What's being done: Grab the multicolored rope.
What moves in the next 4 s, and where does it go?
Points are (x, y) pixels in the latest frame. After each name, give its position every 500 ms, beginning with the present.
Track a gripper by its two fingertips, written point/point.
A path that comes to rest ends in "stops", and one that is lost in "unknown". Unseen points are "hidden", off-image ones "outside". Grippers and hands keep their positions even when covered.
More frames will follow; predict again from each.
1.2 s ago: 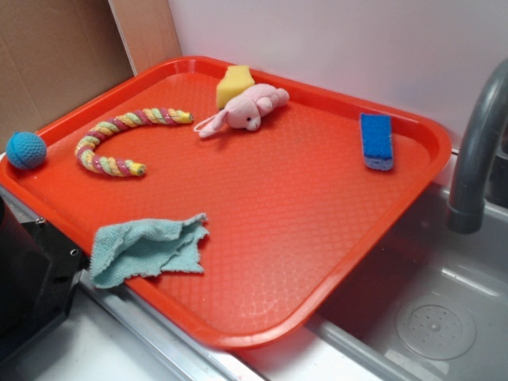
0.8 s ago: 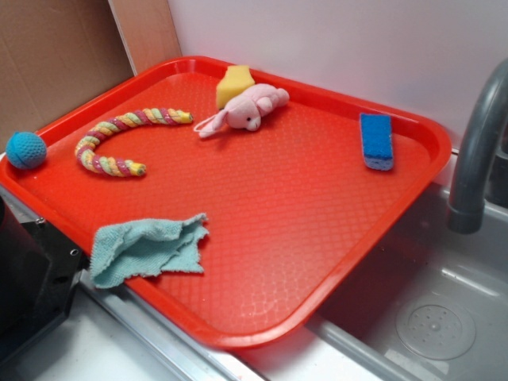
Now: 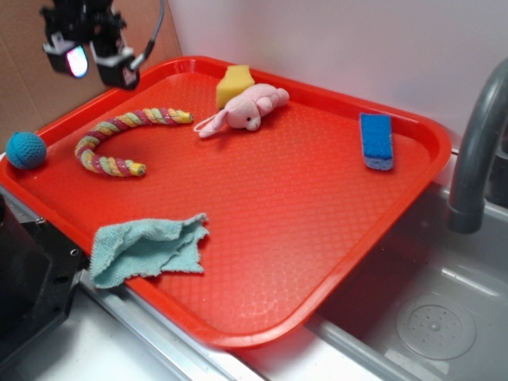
multicolored twisted rope: (124, 138) (124, 138) (124, 138) (124, 138) (125, 138) (119, 135) (113, 132) (105, 112) (100, 93)
black robot gripper: (72, 73)/(122, 85) (26, 111)/(73, 112) (5, 110)/(63, 106) (33, 116)/(91, 114) (56, 129)/(111, 128) (60, 123)/(103, 124) (63, 117)/(95, 121) (62, 89)/(88, 96) (59, 63)/(83, 72)

